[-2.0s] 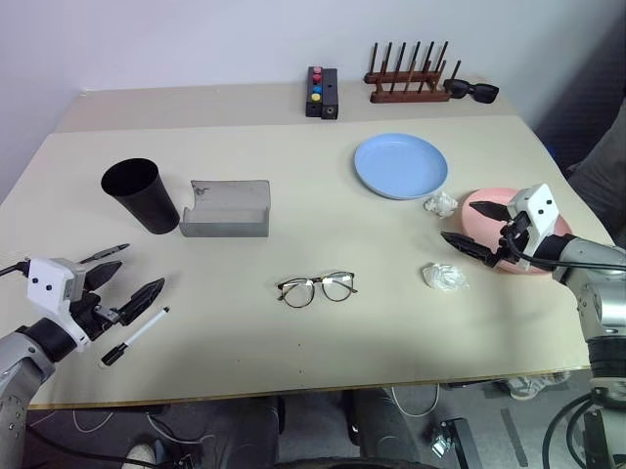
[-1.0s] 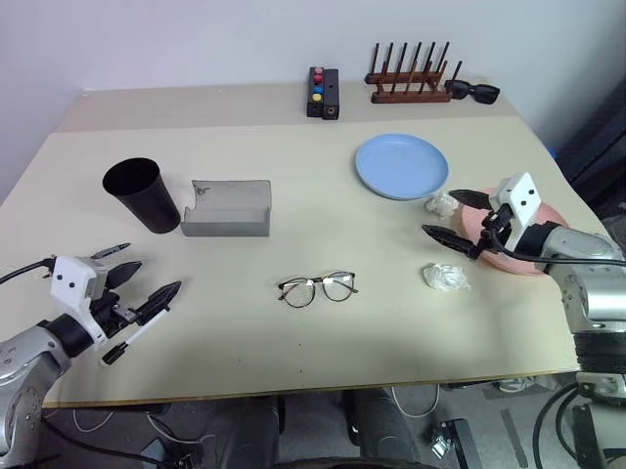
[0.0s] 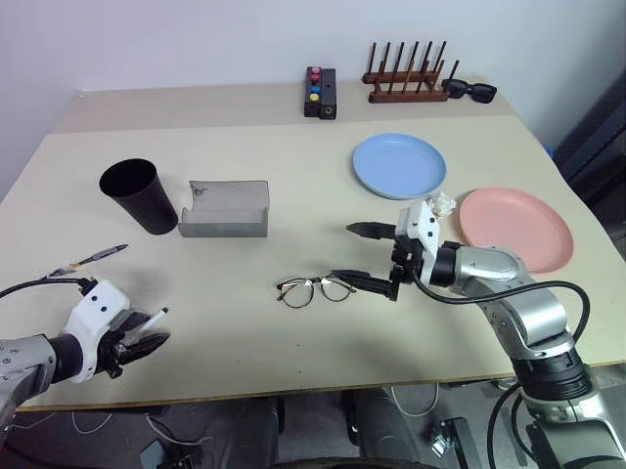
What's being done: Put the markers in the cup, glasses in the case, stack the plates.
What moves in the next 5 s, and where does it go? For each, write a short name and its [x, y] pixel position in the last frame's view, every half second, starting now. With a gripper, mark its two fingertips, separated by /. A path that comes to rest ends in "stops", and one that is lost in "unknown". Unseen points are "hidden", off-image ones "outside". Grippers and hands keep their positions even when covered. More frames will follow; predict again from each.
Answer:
white marker with black cap: [134, 337] [139, 281] [143, 208] [85, 124] [114, 141] [131, 182] [136, 201] stops
left gripper: [154, 316]/[170, 334] [151, 260]/[159, 267] [143, 183]/[151, 189] [72, 99]/[81, 97] [103, 117]/[113, 115] [100, 124]/[139, 124] [31, 123]/[91, 114] [20, 221]/[66, 214] [65, 239]/[105, 227] [60, 243]/[99, 232] [57, 245]/[89, 235]
right gripper: [345, 228]/[330, 272] [318, 228]/[305, 277] [291, 226]/[280, 277] [267, 218]/[254, 271] [269, 202]/[249, 252] [271, 198]/[249, 247] [270, 197]/[248, 246] [264, 202]/[244, 252] stops

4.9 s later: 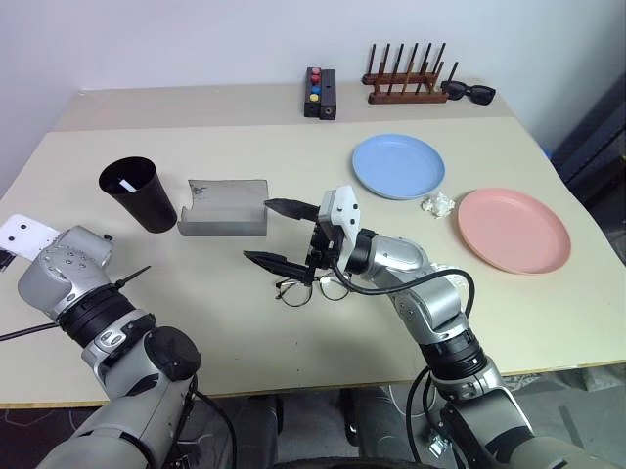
thin gray pen: hidden hidden hidden hidden [85, 50] [85, 97] [109, 125] [146, 194] hidden [148, 193] [147, 194]
left gripper: [57, 245]/[92, 234] [56, 245]/[78, 237] [56, 244]/[64, 240] [33, 205]/[41, 201] [84, 105]/[92, 102] [95, 122]/[104, 120] [93, 144]/[111, 139] [81, 149]/[125, 142] [143, 114]/[198, 131] [206, 206]/[233, 236] [210, 221]/[230, 245]
right gripper: [263, 202]/[243, 252] [263, 203]/[242, 253] [262, 203]/[242, 253] [263, 203]/[243, 253] [268, 197]/[246, 244] [277, 184]/[252, 225] [277, 178]/[252, 220] [277, 178]/[251, 220] [280, 178]/[255, 219] [301, 189]/[283, 232] [303, 199]/[283, 242]

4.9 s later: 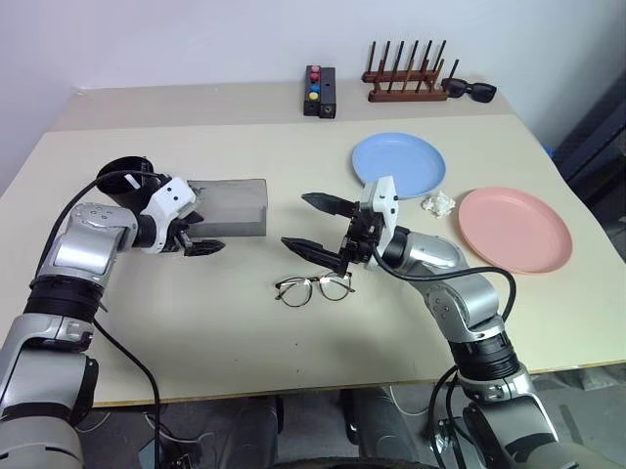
gray glasses case: [225, 209] [239, 219] [256, 232] [275, 239] [280, 241] stops
left gripper: [204, 218]/[226, 244] [232, 235]/[244, 248] [251, 252]/[259, 260] [265, 257]/[273, 268] [275, 242]/[279, 261] [303, 255]/[302, 293] [319, 271]/[317, 315] [321, 283]/[321, 311] [322, 287]/[322, 305] [324, 287]/[324, 299] [315, 286]/[316, 293]
right gripper: [301, 196]/[281, 238] [310, 210]/[293, 254] [319, 218]/[304, 264] [328, 227]/[312, 273] [340, 231]/[324, 276] [346, 235]/[330, 279] [351, 237]/[333, 279] [354, 237]/[335, 279] [355, 237]/[335, 279] [354, 238]/[337, 281] [366, 232]/[349, 274]

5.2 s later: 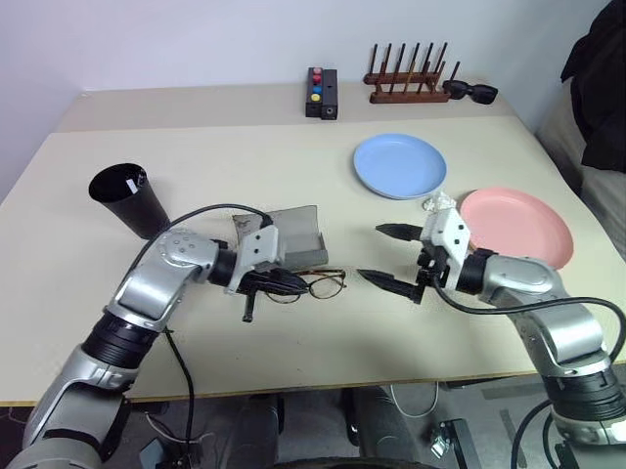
white marker with black cap: [138, 202] [138, 202] [138, 202] [138, 202] [138, 202] [138, 202] [138, 202] [138, 202] [138, 202] [138, 202] [154, 197]
thin gray pen: [143, 200] [143, 200] [143, 200] [143, 200] hidden [143, 200] [143, 200] [143, 200] [143, 200] [143, 200] [158, 195]
black cup: [127, 200] [127, 200] [127, 200] [127, 200] [127, 200] [127, 200] [127, 200] [127, 200] [127, 200] [127, 200] [143, 194]
gray glasses case: [280, 241] [280, 241] [280, 241] [280, 241] [280, 241] [282, 245] [282, 268] [281, 276] [283, 276] [283, 276] [292, 274]
clear-lens eyeglasses: [304, 285] [294, 268] [284, 252] [282, 251] [282, 251] [283, 253] hidden hidden hidden hidden hidden
blue plate: [400, 166] [400, 166] [400, 166] [400, 166] [400, 166] [400, 166] [400, 166] [400, 166] [400, 166] [405, 160] [451, 132]
left gripper: [308, 284]/[309, 291] [298, 268]/[299, 275] [288, 251]/[289, 258] [285, 212]/[291, 238] [261, 174]/[266, 184] [272, 202]/[275, 207] [280, 243]/[282, 249] [276, 244]/[278, 250] [264, 260]/[266, 266] [264, 261]/[266, 266] [292, 242]/[294, 248]
right gripper: [375, 228]/[356, 270] [367, 237]/[350, 279] [360, 246]/[344, 288] [356, 248]/[341, 291] [349, 248]/[333, 291] [347, 247]/[332, 291] [345, 247]/[330, 291] [361, 204]/[339, 242] [390, 165]/[383, 191] [396, 188]/[393, 195] [425, 176]/[425, 186]

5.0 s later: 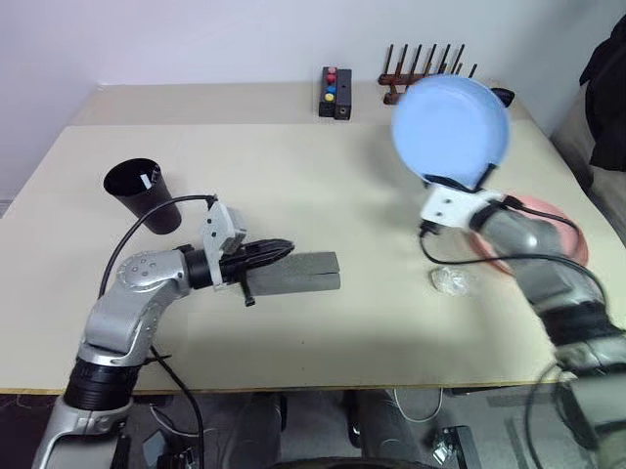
white marker with black cap: [154, 197] [140, 203] [140, 203] [140, 203] [142, 203] [146, 202] stops
thin gray pen: [158, 195] [145, 201] [145, 201] [145, 201] [147, 201] [151, 200] stops
black cup: [143, 194] [130, 201] [130, 201] [130, 201] [132, 200] [136, 199] stops
blue plate: [451, 132] [526, 212] [521, 225] [526, 228] [530, 228] [532, 231] stops
small crumpled white tissue: hidden [440, 204] [440, 204] [440, 204] [456, 213] [478, 227] [501, 241] [506, 243] hidden [506, 243] hidden
large crumpled white tissue: [453, 280] [445, 277] [445, 277] [445, 277] [447, 277] [449, 278] [451, 279] [453, 279] [490, 226] [521, 233] hidden
left gripper: [292, 242]/[294, 248] [339, 249]/[341, 254] [339, 249]/[341, 255] [330, 250]/[332, 256] [326, 251]/[328, 256] [322, 251]/[324, 257] [319, 252]/[321, 257] [314, 254]/[316, 259] [313, 250]/[315, 255] [290, 243]/[292, 248] [226, 252]/[230, 257]
right gripper: [425, 176]/[425, 186] [495, 241]/[493, 250] [490, 206]/[464, 235] [458, 200]/[435, 215] [447, 213]/[436, 224] [450, 230]/[434, 250] [453, 248]/[433, 276] [455, 268]/[441, 280] [492, 215]/[480, 224] [515, 204]/[487, 218] [459, 201]/[431, 228]

